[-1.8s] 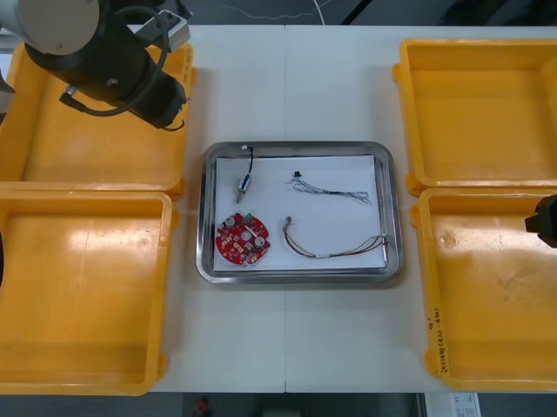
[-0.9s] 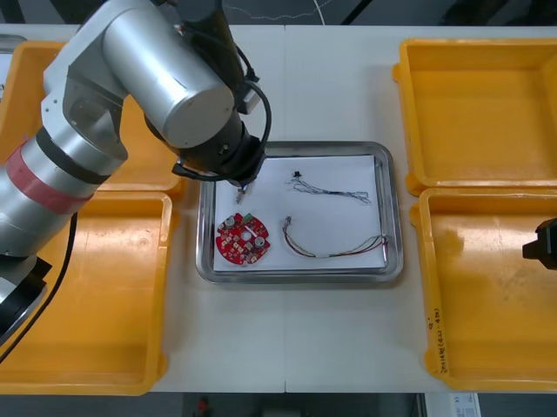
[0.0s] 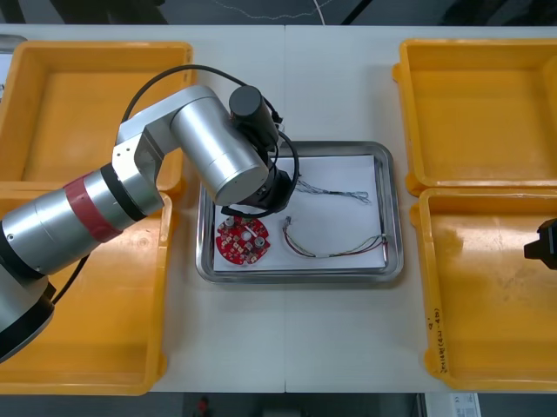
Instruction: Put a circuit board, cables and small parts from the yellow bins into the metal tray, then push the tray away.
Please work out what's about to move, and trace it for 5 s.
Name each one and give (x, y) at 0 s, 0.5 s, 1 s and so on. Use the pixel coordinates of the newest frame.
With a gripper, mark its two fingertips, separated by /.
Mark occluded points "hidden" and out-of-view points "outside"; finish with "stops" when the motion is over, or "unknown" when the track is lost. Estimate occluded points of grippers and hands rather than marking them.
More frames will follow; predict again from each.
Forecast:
robot's left gripper: (272, 198)/(265, 196) (281, 200)/(257, 193) (277, 198)/(252, 192) (254, 169)/(226, 165) (203, 152)/(173, 151) (170, 126)/(139, 122) (120, 155)/(88, 152) (82, 190)/(50, 190) (55, 216)/(21, 219) (51, 236)/(17, 239) (50, 249)/(15, 251)
robot's right gripper: (526, 254)/outside (524, 254)/(555, 258) (523, 254)/(555, 258) (506, 238)/(539, 235) (448, 243)/(474, 229) (368, 265)/(385, 237) (318, 271)/(323, 240) (308, 288)/(306, 258) (302, 292)/(299, 263) (301, 288)/(299, 260) (306, 287)/(304, 261)

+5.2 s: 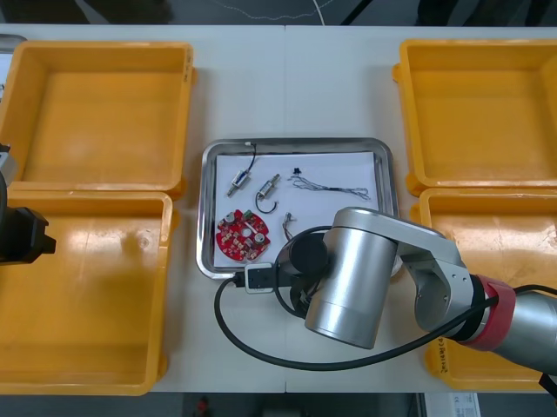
small metal motor with curled black wire: (266, 190) (264, 186) (263, 161) (261, 136) (264, 110) (269, 90) (267, 80) (266, 75) stops
small metal motor with white plug: (242, 175) (238, 172) (238, 147) (238, 122) (241, 96) (247, 75) (247, 65) (245, 61) stops
metal tray lined with white paper: (298, 208) (297, 202) (294, 175) (291, 147) (293, 122) (296, 101) (295, 92) (295, 86) stops
round red circuit board: (242, 235) (241, 232) (240, 204) (238, 175) (240, 147) (243, 124) (243, 113) stops
thin grey cable with black connector: (327, 187) (324, 181) (322, 156) (319, 131) (321, 107) (326, 89) (325, 79) (323, 73) stops
multicoloured cable: (333, 241) (332, 234) (329, 206) (326, 177) (327, 152) (330, 133) (328, 122) (326, 115) stops
robot's right gripper: (305, 278)/(304, 270) (305, 272)/(305, 264) (304, 243)/(303, 235) (300, 210)/(300, 203) (299, 178)/(300, 172) (299, 157)/(299, 150) (295, 148)/(296, 142) (298, 140)/(298, 134) (298, 148)/(299, 122) (288, 156)/(292, 130) (322, 187)/(331, 158)

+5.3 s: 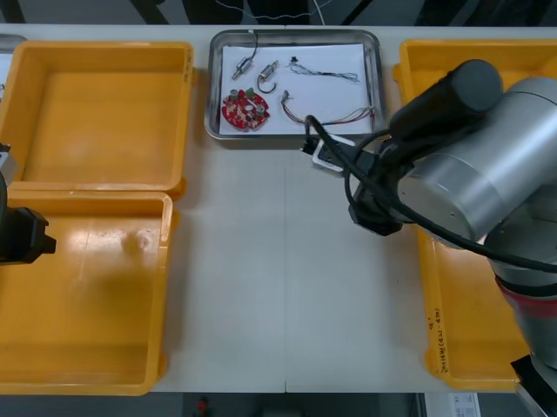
robot's right gripper: (359, 207)/(373, 178) (429, 202)/(454, 178) (499, 222)/(531, 208) (535, 234)/outside (529, 235)/outside (529, 220)/outside (543, 215)/outside stops

